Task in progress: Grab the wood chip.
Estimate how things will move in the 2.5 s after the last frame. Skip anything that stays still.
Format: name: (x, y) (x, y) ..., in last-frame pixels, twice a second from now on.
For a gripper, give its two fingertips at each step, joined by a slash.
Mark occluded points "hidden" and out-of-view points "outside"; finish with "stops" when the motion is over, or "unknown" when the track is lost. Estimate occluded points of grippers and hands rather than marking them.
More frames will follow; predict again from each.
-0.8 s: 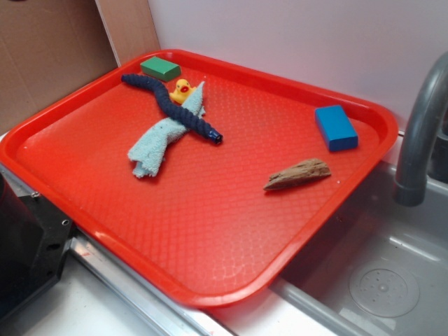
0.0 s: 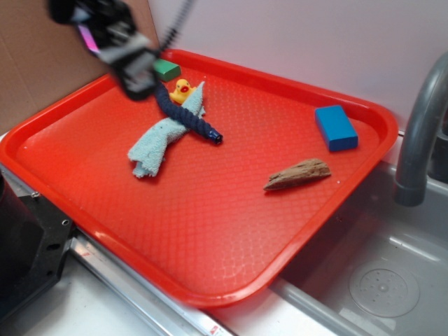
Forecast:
brown wood chip: (300, 174) (300, 174) (300, 174) (259, 147) (218, 120) (178, 92)
robot's right gripper: (107, 54)/(137, 83) (239, 121)/(268, 156) (261, 148)/(289, 183) (293, 160)/(316, 196) (291, 173)/(304, 194) (207, 107)/(223, 122)

